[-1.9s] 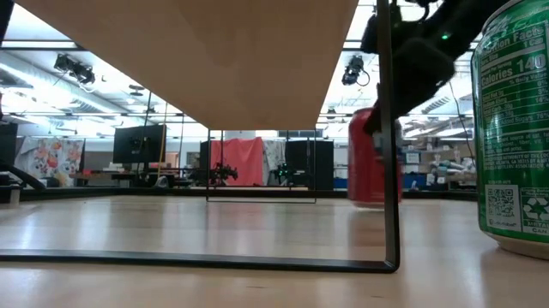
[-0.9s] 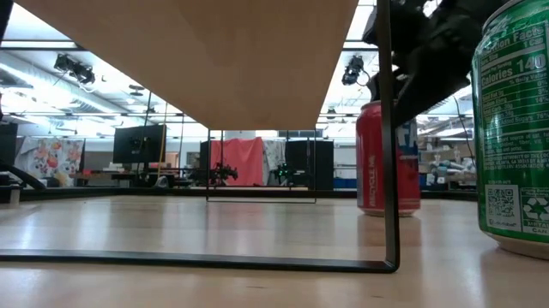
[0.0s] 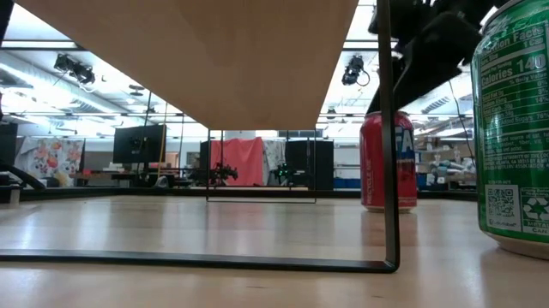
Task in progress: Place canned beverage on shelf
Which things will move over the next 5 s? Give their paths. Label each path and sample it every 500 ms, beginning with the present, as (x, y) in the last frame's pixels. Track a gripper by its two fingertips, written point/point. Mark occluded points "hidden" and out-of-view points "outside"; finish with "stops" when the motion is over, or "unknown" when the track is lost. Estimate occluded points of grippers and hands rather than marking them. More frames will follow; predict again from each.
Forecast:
red soda can: (389, 162) (389, 162) (389, 162) (398, 159) (412, 132) (404, 75) (383, 18) (368, 0) (369, 0) (379, 0) (398, 0)
right gripper: (387, 113)/(365, 117) (391, 113)/(363, 114) (395, 121)/(363, 119) (401, 131)/(382, 132) (407, 98)/(398, 104) outside outside outside outside outside outside

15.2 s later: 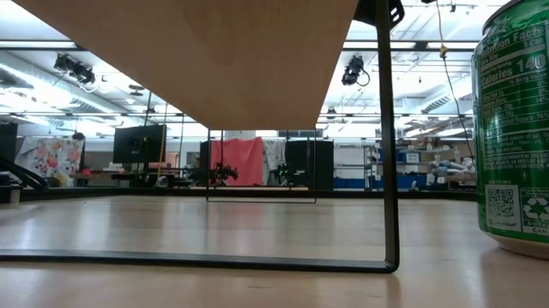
right gripper: (324, 0)/(312, 21) (324, 10)/(311, 44) (316, 29)/(302, 62) (304, 37)/(294, 69) (299, 22)/(290, 55) (297, 18)/(288, 52) (301, 19)/(290, 52) (305, 23)/(294, 55) (309, 25)/(298, 57) (308, 22)/(297, 54) (307, 19)/(297, 50)

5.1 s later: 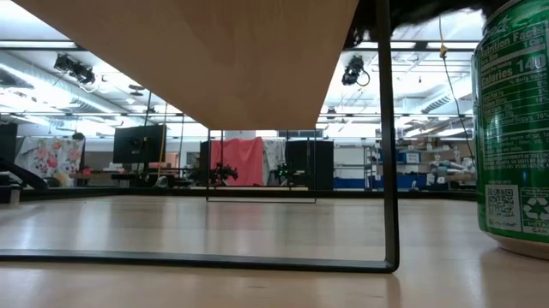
right gripper: (307, 18)/(297, 50) (331, 31)/(325, 51) (354, 44)/(354, 52) (360, 53)/(362, 57) (357, 53)/(359, 56) (342, 49)/(343, 53) (320, 39)/(322, 44) (302, 31)/(304, 35) outside (280, 15)/(282, 19) (286, 29)/(288, 33)

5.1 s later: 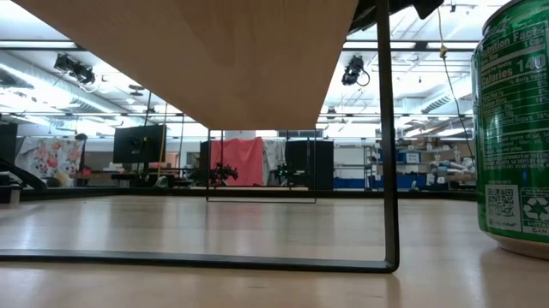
right gripper: (287, 32)/(289, 36) (287, 33)/(288, 38) (288, 33)/(290, 38) outside (291, 13)/(293, 17) (290, 14)/(292, 18) (290, 15)/(292, 19) (293, 25)/(295, 30) (294, 27)/(296, 32) outside (356, 27)/(359, 31)

